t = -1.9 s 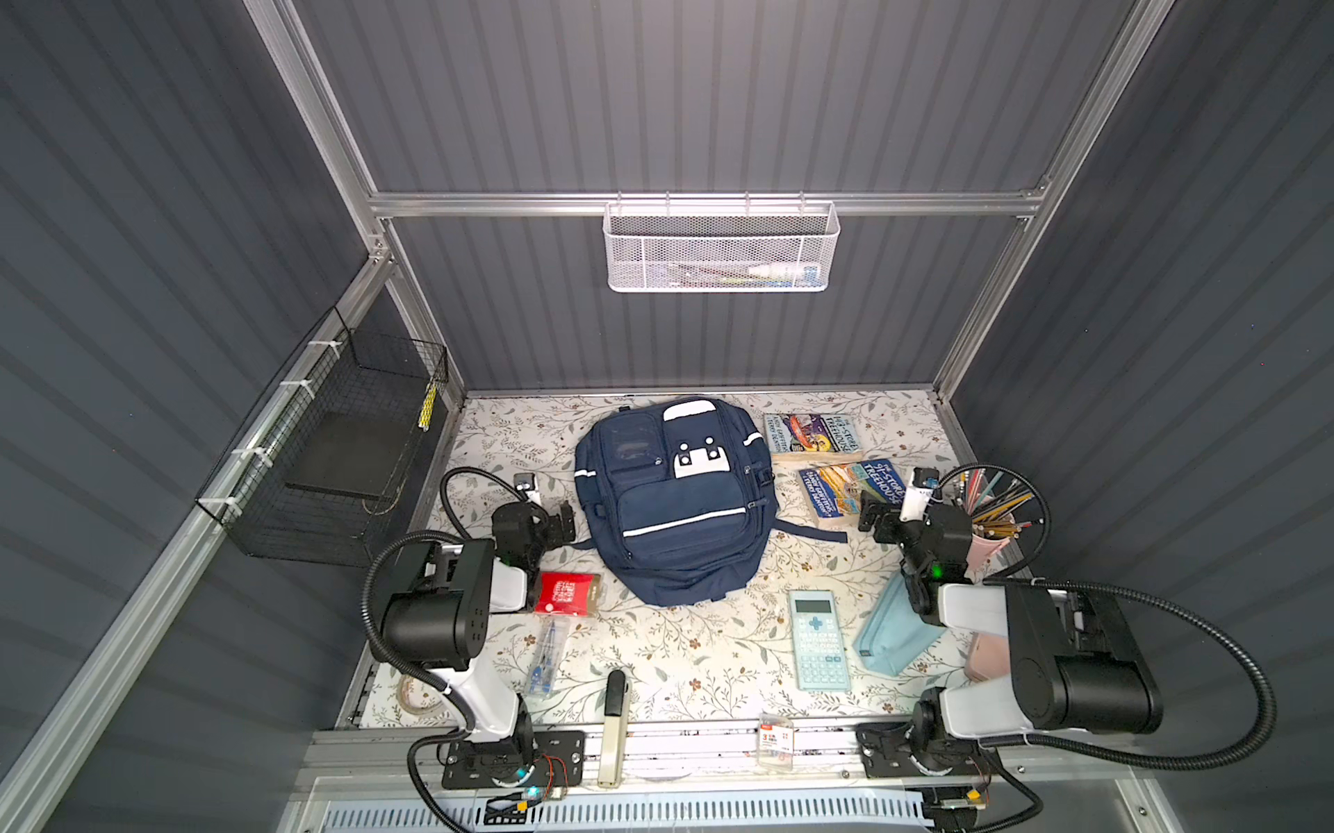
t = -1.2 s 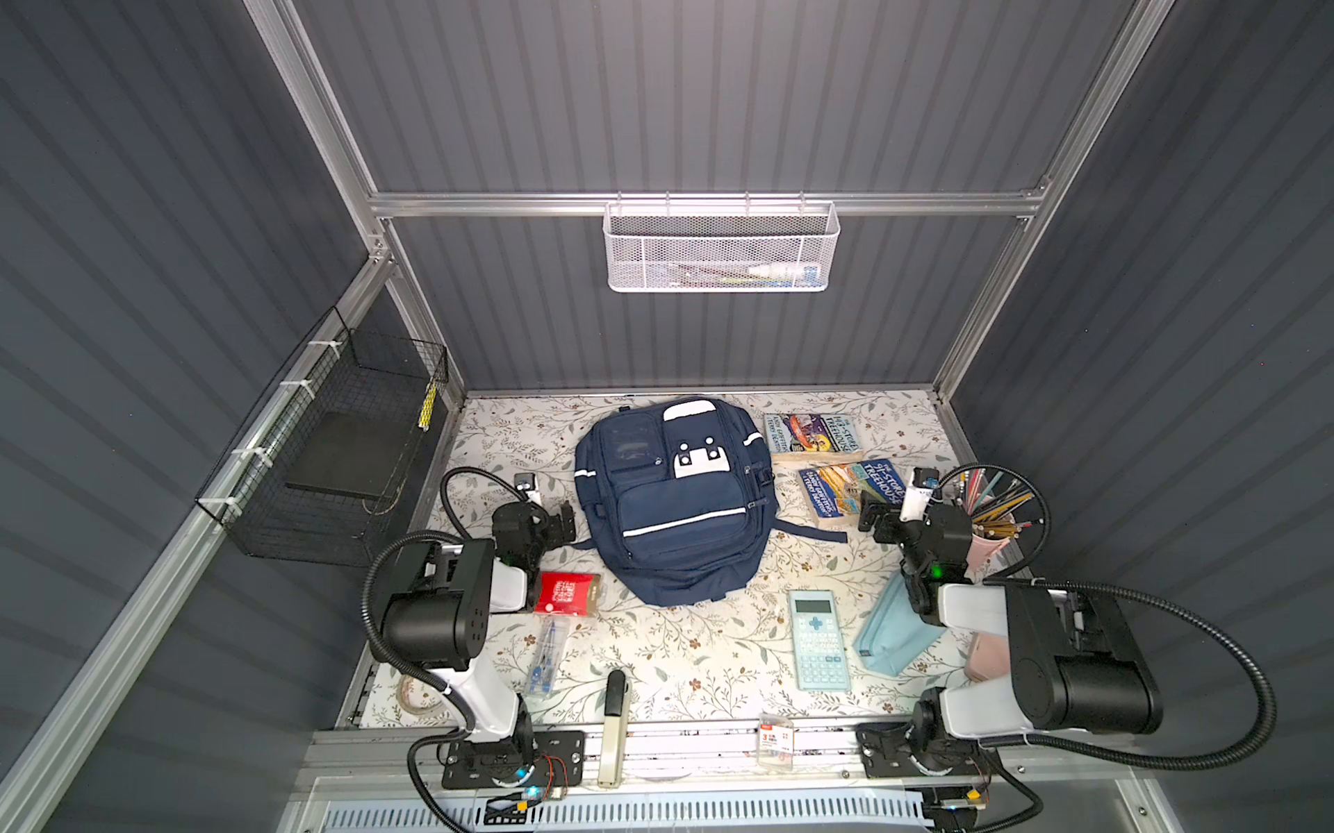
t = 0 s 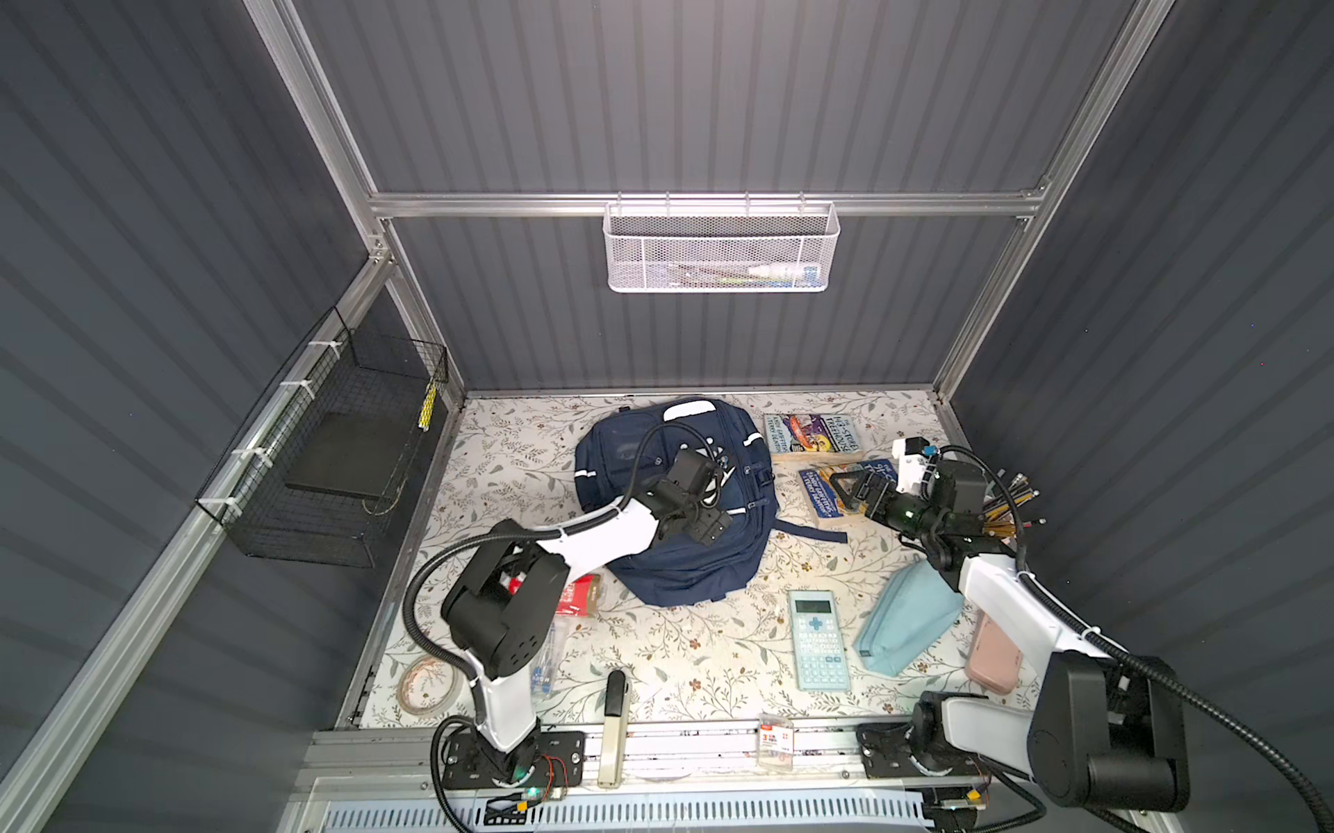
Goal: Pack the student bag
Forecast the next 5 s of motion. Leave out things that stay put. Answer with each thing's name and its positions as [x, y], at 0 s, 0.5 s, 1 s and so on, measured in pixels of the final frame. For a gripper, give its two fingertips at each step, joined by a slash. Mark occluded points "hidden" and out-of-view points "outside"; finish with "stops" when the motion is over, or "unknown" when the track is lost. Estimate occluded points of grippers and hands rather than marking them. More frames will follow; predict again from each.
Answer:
navy blue backpack: [675, 500] [675, 500] [675, 500] [671, 496] [669, 500] [667, 504] [675, 497] [683, 490] [682, 478] [683, 470] [680, 464]
robot's left gripper: [682, 486]/[718, 518] [702, 491]/[735, 526] [711, 503]/[745, 540] [730, 517]/[731, 518] [719, 501]/[721, 502] [715, 500]/[716, 502] [702, 498]/[704, 500] [686, 480]/[688, 481] [643, 471]/[666, 482] [631, 452]/[676, 460] [641, 520]/[673, 514]
robot's right gripper: [833, 479]/[863, 489] [832, 479]/[861, 489] [833, 479]/[861, 490] [827, 481]/[855, 491] [809, 451]/[837, 457] [746, 426]/[768, 436] [739, 436]/[741, 438] [770, 439]/[770, 439] [748, 490]/[749, 491] [738, 485]/[764, 469] [733, 524]/[741, 490]

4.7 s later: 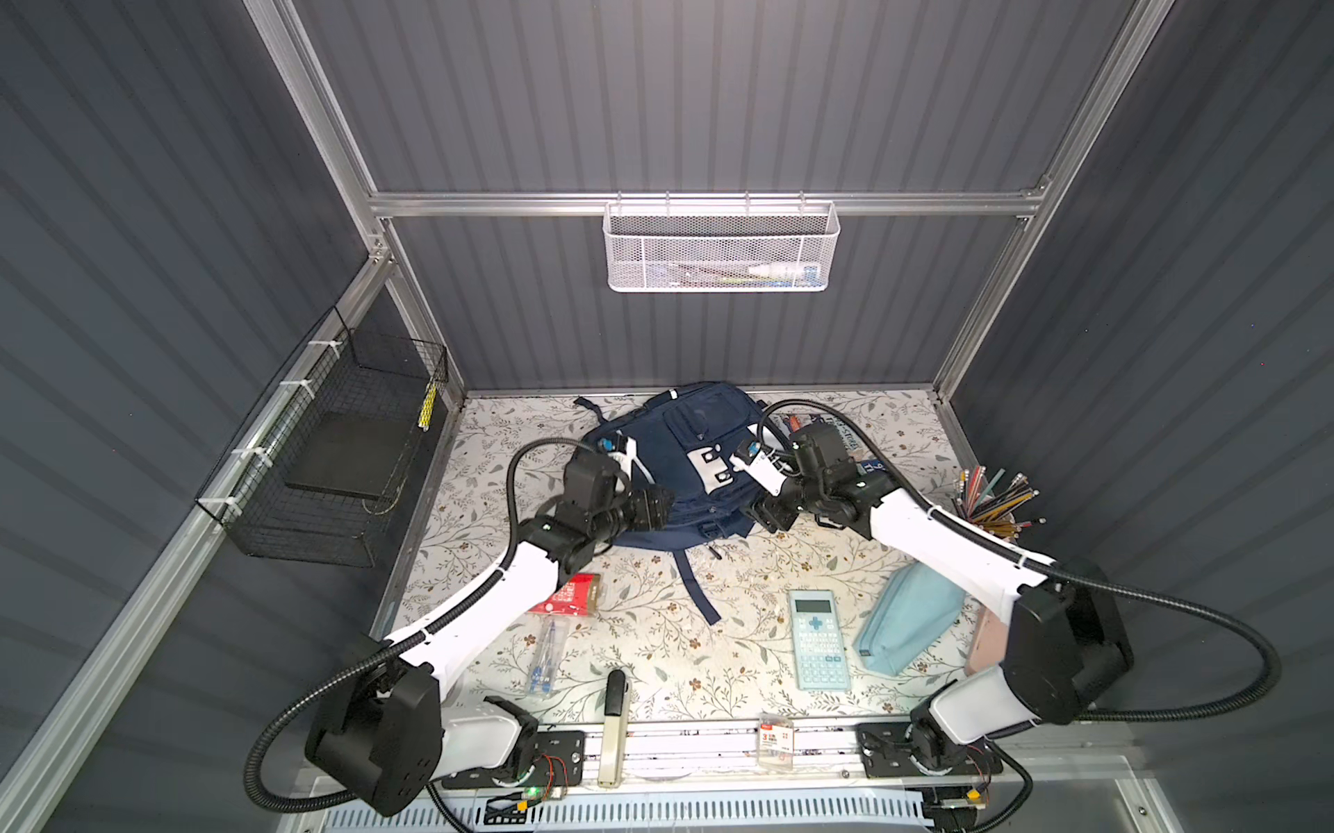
navy blue backpack: [684, 466] [680, 464] [680, 464] [664, 471] [658, 476] [657, 477] [658, 477] [658, 480] [653, 487] [649, 490] [663, 489]
robot's left gripper: [639, 494]/[674, 494] [642, 515]/[673, 507] [638, 512]/[664, 506] [676, 547]/[698, 548] [677, 550]/[705, 554] [688, 547]/[692, 548] [675, 551]/[677, 551] [633, 546]/[634, 546] [663, 574]/[664, 575] [674, 566]/[675, 567] [655, 556]/[656, 556]
robot's right gripper: [741, 506]/[760, 478] [735, 533]/[738, 499] [729, 526]/[729, 525] [717, 524]/[717, 523] [716, 526]/[716, 526] [714, 528]/[714, 528] [718, 525]/[718, 525] [722, 525]/[722, 525] [733, 522]/[737, 495] [689, 560]/[691, 521] [693, 532]/[693, 531]

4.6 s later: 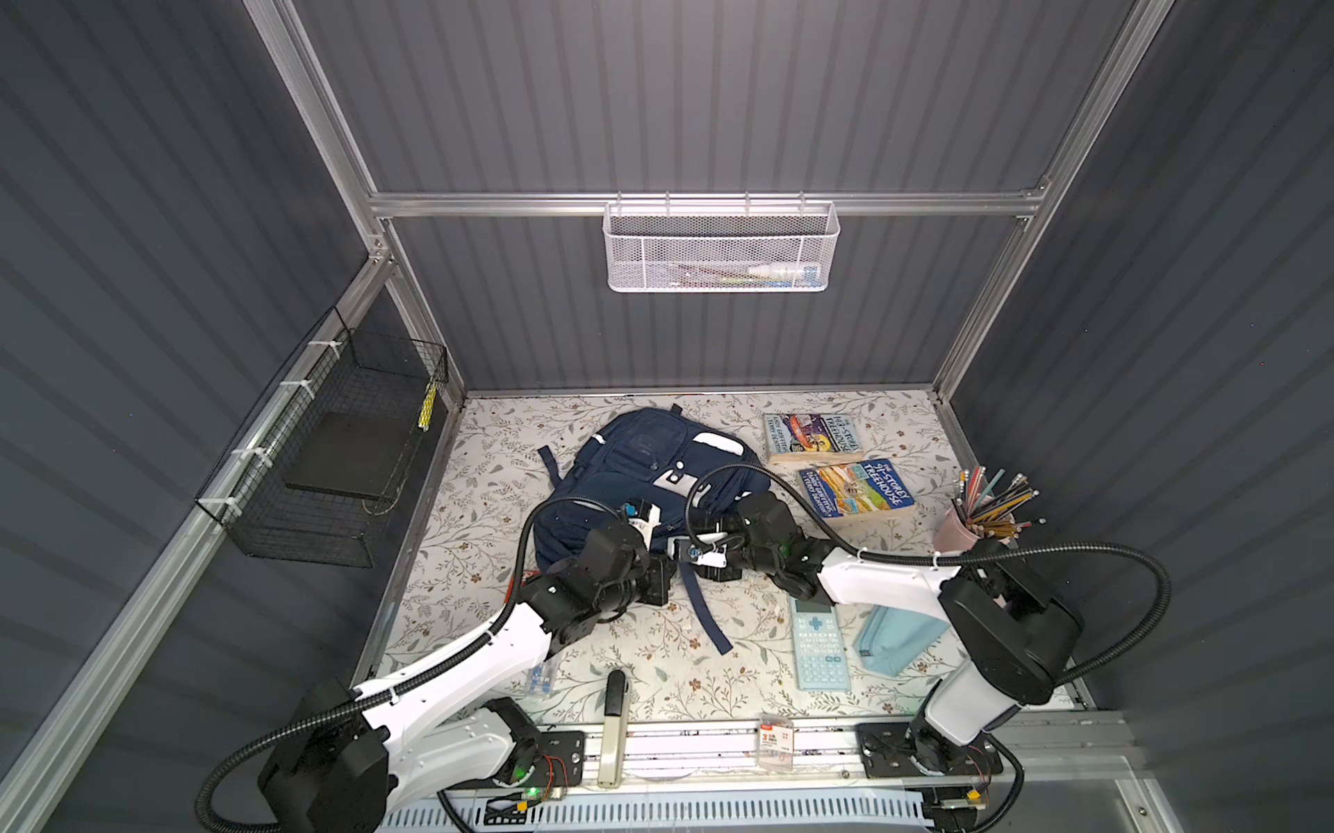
navy blue backpack: [648, 489] [667, 489] [678, 486] [690, 490] [692, 494] [692, 497] [680, 498] [660, 495] [656, 495] [661, 496] [670, 496]
robot's left gripper: [674, 566]/[676, 567] [644, 550]/[645, 550] [631, 545]/[632, 545] [666, 553]/[668, 553] [665, 556]/[666, 556] [618, 541]/[620, 541] [608, 539]/[609, 539] [663, 571]/[664, 571] [691, 578]/[693, 578] [683, 575]/[684, 575] [605, 538]/[607, 538]
robot's right gripper: [683, 555]/[685, 525] [698, 529]/[698, 528] [720, 526]/[723, 508] [697, 541]/[711, 497] [676, 543]/[677, 541] [687, 554]/[688, 552] [704, 550]/[704, 546] [718, 541]/[729, 507] [693, 567]/[697, 535] [702, 560]/[702, 560] [729, 558]/[729, 557]

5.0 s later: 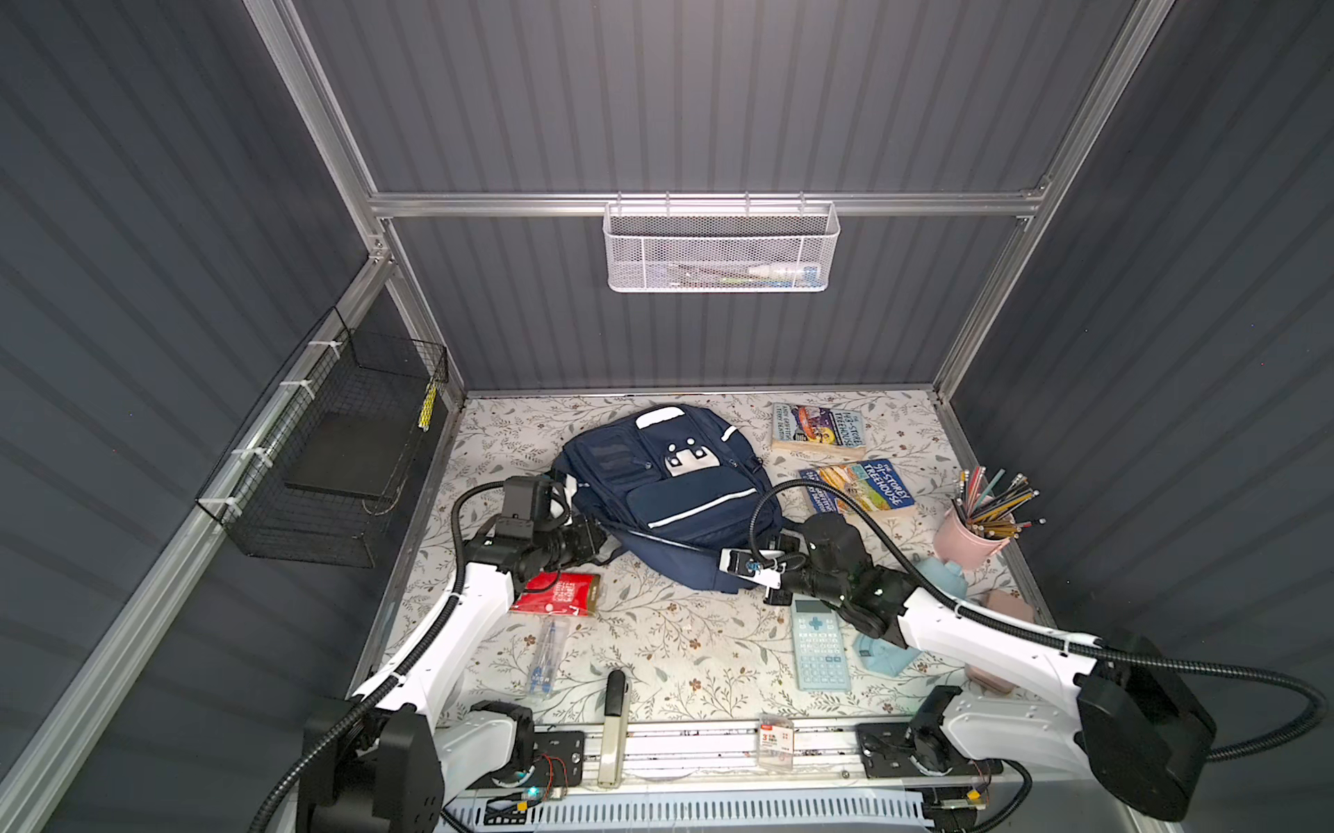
robot's left gripper: [602, 537]/[604, 536] [594, 535]/[596, 534] [570, 524]/[598, 515] [657, 528]/[692, 535] [711, 529]/[745, 549] [730, 544]/[731, 545] [714, 504]/[716, 505] stops
robot's right gripper: [730, 558]/[730, 557] [740, 559]/[740, 558] [731, 582]/[735, 552] [774, 521]/[818, 492] [817, 522]/[862, 516] [818, 526]/[863, 520] [822, 534]/[867, 539] [852, 497]/[876, 537] [857, 477]/[881, 520] [851, 498]/[875, 539] [850, 500]/[856, 511]

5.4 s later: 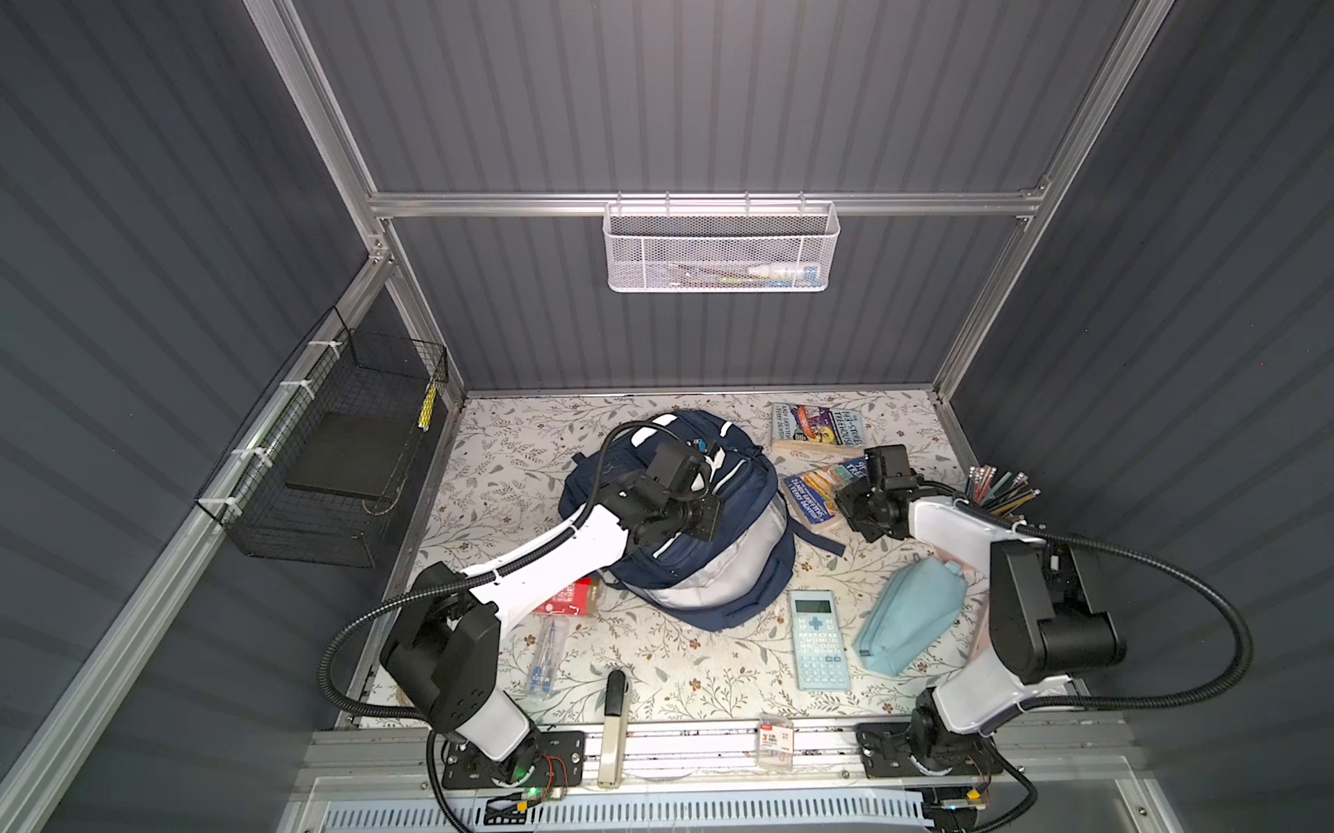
blue and yellow Treehouse book: [840, 489] [839, 491] [811, 514] hidden hidden hidden hidden hidden hidden hidden hidden
robot's left gripper: [718, 512]/[720, 512] [716, 505]/[717, 506] [724, 496]/[726, 497] [736, 484]/[738, 484] [730, 455]/[731, 455] [716, 450]/[717, 451] [709, 459]/[711, 460] stops
robot's right gripper: [845, 503]/[847, 506] [861, 490]/[866, 493] [832, 528]/[836, 530] [768, 532]/[772, 535] [718, 493]/[721, 496] [682, 472]/[703, 491] [752, 485]/[786, 505] [819, 443]/[844, 479] [809, 405]/[829, 442] [799, 428]/[818, 461] [811, 428]/[823, 451]

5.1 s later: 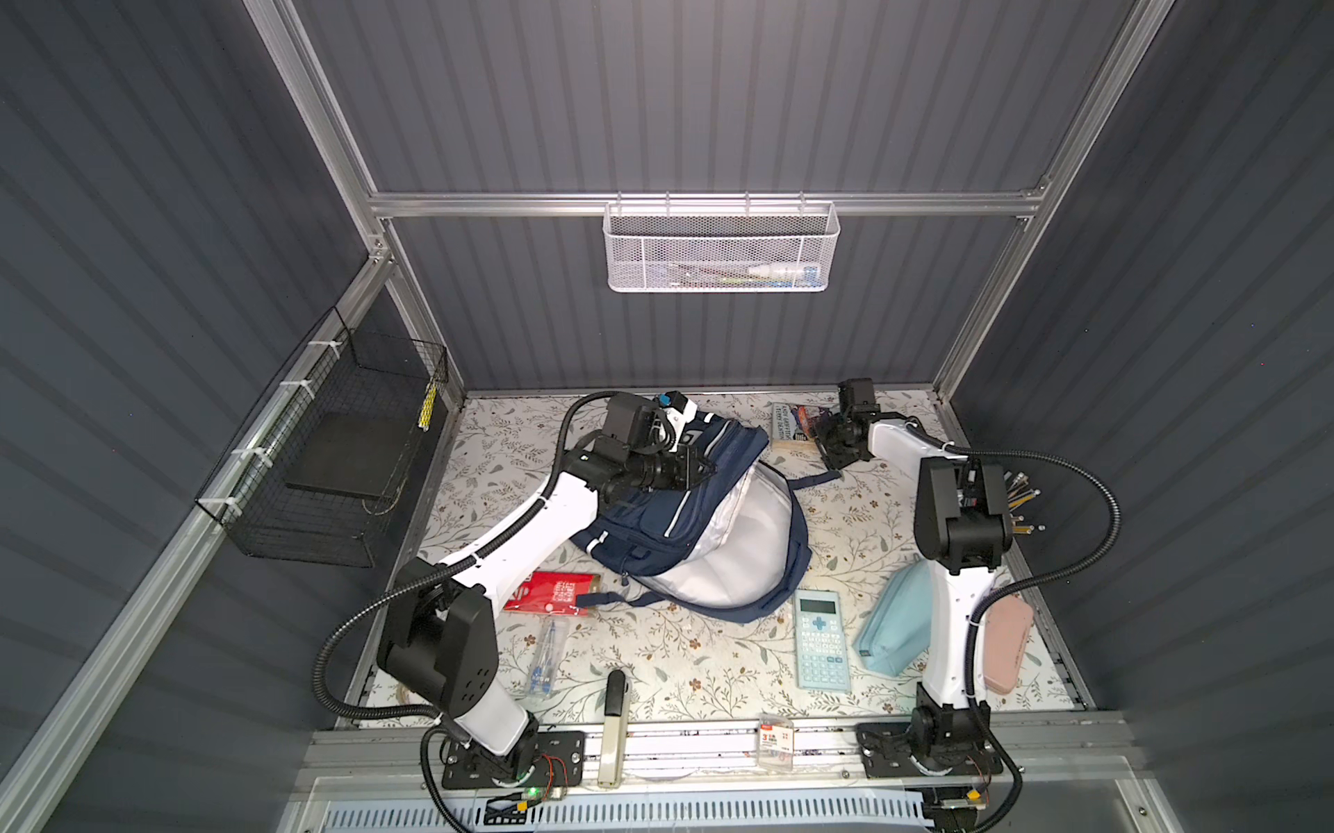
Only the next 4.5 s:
light blue illustrated paperback: [817, 427] [811, 425] [818, 445] [821, 455] [823, 458] [846, 477] [834, 498] [832, 496] [828, 490] [842, 464]
robot's right gripper: [814, 433]/[824, 452] [823, 441]/[824, 443] [842, 462]/[843, 464] [836, 468]/[862, 495] [845, 468]/[845, 469] [863, 442]/[863, 442] [861, 494]/[868, 500] [840, 494]/[870, 521] [849, 496]/[852, 499] [866, 461]/[870, 464]

